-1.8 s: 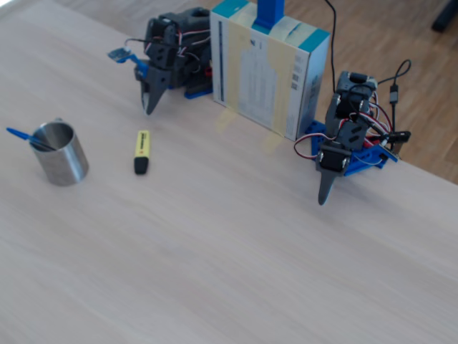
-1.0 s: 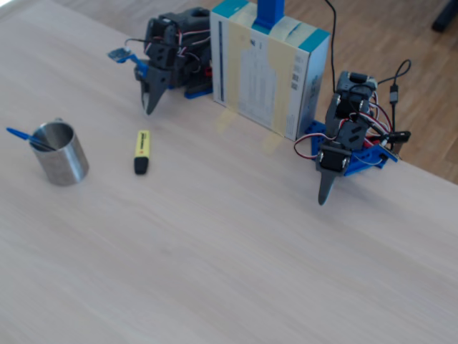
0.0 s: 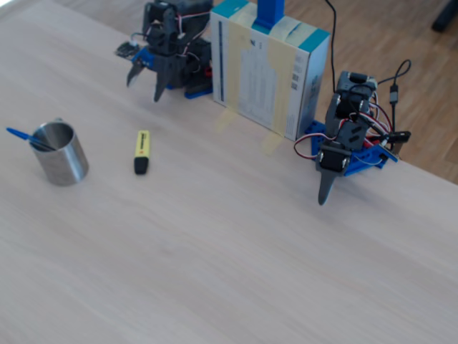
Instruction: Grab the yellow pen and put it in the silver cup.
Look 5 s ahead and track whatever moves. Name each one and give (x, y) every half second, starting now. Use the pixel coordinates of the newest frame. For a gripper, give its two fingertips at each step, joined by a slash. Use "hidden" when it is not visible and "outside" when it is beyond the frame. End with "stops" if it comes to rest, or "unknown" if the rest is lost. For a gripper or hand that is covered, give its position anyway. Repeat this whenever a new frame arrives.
gripper: (148, 107)/(144, 98) (148, 104)/(140, 94) (143, 113)/(131, 103) (144, 130)/(127, 120) (154, 141)/(135, 133) (155, 154)/(136, 145) (156, 161)/(138, 152) (155, 162)/(140, 152) (159, 163)/(148, 155) (158, 163)/(148, 156) (159, 163)/(152, 158)

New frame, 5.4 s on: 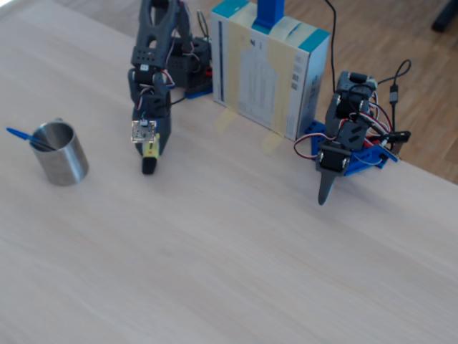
yellow highlighter pen: (150, 152) (157, 150) (158, 148) (159, 142) (160, 135) (162, 127) (165, 120) (162, 108) (159, 96) (154, 84) (141, 75)
gripper: (159, 162)/(153, 158) (162, 159)/(156, 155) (164, 157)/(157, 153) (164, 154)/(157, 150) (164, 145)/(157, 142) (169, 137)/(161, 135) (171, 127)/(163, 128) (176, 111)/(168, 115) (170, 95)/(163, 101) (162, 79)/(155, 87) (150, 76)/(144, 84)

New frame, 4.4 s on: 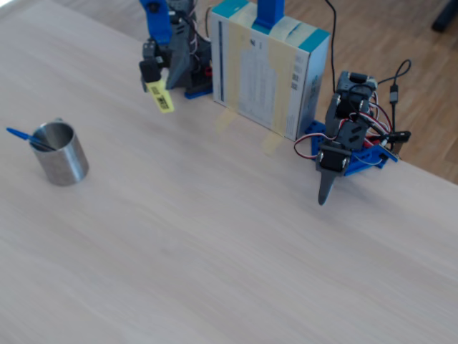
yellow highlighter pen: (157, 86) (144, 77) (131, 67) (112, 62) (94, 56) (81, 56) (68, 55) (52, 57) (43, 75) (36, 90) (30, 97)
gripper: (163, 83)/(156, 91) (155, 77)/(149, 85) (133, 62)/(127, 71) (104, 57)/(98, 65) (94, 50)/(88, 58) (85, 33)/(79, 41) (68, 45)/(64, 53) (46, 52)/(43, 59) (37, 73)/(36, 78) (29, 91)/(28, 95) (24, 101)/(24, 105)

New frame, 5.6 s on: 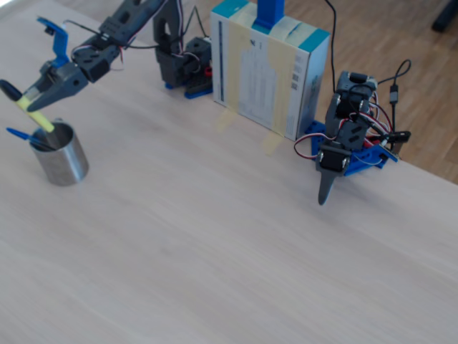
yellow highlighter pen: (26, 106) (24, 110) (29, 114) (43, 123) (44, 124) (46, 124) (49, 130) (56, 152) stops
gripper: (17, 107)/(17, 111) (15, 114)/(15, 116) (18, 117)/(19, 119) (34, 128)/(35, 129) (42, 133)/(43, 133) (41, 131)/(42, 132) (40, 130)/(40, 130) (42, 131)/(42, 133) (46, 129)/(44, 133) (45, 126)/(45, 133) (45, 119)/(44, 127)

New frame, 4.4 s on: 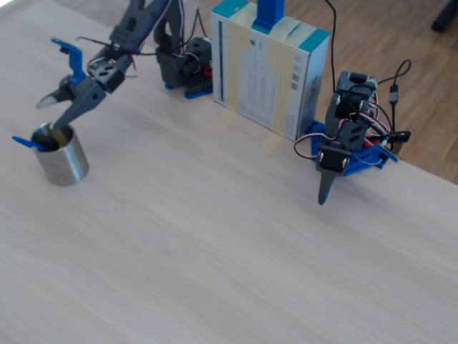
gripper: (45, 126)/(45, 133) (46, 123)/(45, 131) (57, 107)/(54, 117) (73, 97)/(70, 106) (86, 89)/(82, 99) (98, 98)/(94, 106) (104, 105)/(101, 112) (114, 111)/(113, 113) (127, 118)/(126, 115) (140, 119)/(140, 112) (145, 119)/(145, 110)

